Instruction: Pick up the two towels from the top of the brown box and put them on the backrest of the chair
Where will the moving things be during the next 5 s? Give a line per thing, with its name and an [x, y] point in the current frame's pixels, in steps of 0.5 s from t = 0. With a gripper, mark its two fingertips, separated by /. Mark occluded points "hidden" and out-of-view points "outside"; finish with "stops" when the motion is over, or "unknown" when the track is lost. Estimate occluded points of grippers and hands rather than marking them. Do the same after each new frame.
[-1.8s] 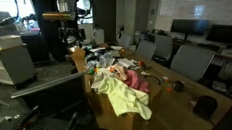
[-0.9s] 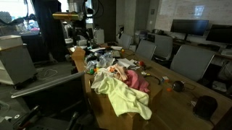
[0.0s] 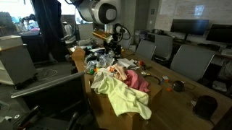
light green towel: [125, 97] [125, 97] [125, 97] [125, 97] [125, 97] [125, 97] [125, 97] [125, 97] [125, 95] [119, 91] [107, 88]
gripper: [116, 59]/[107, 54] [116, 72]/[110, 66] [114, 80]/[109, 74] [111, 82]/[106, 75] [108, 83]/[103, 76] [108, 86]/[103, 79] [108, 86]/[104, 81] [106, 85]/[105, 84] [108, 80]/[107, 80] [102, 72]/[102, 72] [89, 71]/[89, 70]

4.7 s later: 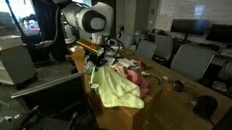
light green towel: [115, 89] [100, 88] [85, 87] [70, 86] [60, 87] [54, 85] [50, 82] [48, 83] [48, 85] [47, 88] [47, 89]
gripper: [96, 71]/[96, 71] [84, 70]/[83, 70] [74, 70]/[74, 70] [63, 69]/[62, 69] [54, 69]/[53, 69] [49, 64]/[48, 64] [46, 61]/[45, 61] [40, 57]/[39, 58] [47, 65]/[46, 65] [53, 71]/[51, 71] [59, 69]/[48, 69]

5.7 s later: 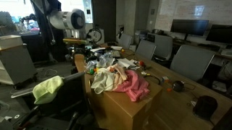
white towel: [103, 81] [103, 81] [103, 81] [103, 81] [103, 81] [103, 81] [103, 81] [103, 81] [103, 80] [103, 75] [98, 69]
gripper: [86, 63]/[74, 62] [104, 63]/[94, 61] [109, 69]/[102, 66] [108, 74]/[104, 70] [107, 76]/[103, 72] [109, 80]/[105, 76] [110, 81]/[107, 78] [109, 81]/[108, 79] [108, 78]/[108, 77] [105, 68]/[104, 68] [99, 60]/[98, 60]

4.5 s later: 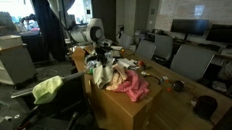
white towel: [103, 75] [98, 69] [90, 63] [82, 63] [75, 67] [70, 68] [65, 70] [63, 74] [63, 77] [62, 78] [61, 77]
gripper: [104, 67]/[104, 67] [99, 60]/[98, 60] [91, 52]/[90, 52] [82, 51]/[81, 51] [75, 56]/[74, 56] [68, 57]/[66, 58] [59, 58]/[58, 59] [57, 63]/[56, 64] [59, 69]/[58, 70] [56, 71]/[54, 72] [55, 69]/[53, 70]

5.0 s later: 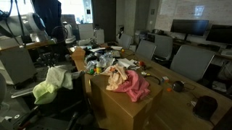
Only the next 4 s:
gripper: [55, 69]/[53, 70] [61, 70]/[60, 71] [66, 73]/[64, 74] [68, 72]/[63, 73] [74, 70]/[62, 72] [76, 66]/[64, 69] [85, 59]/[74, 61] [93, 67]/[82, 65] [92, 79]/[82, 73]

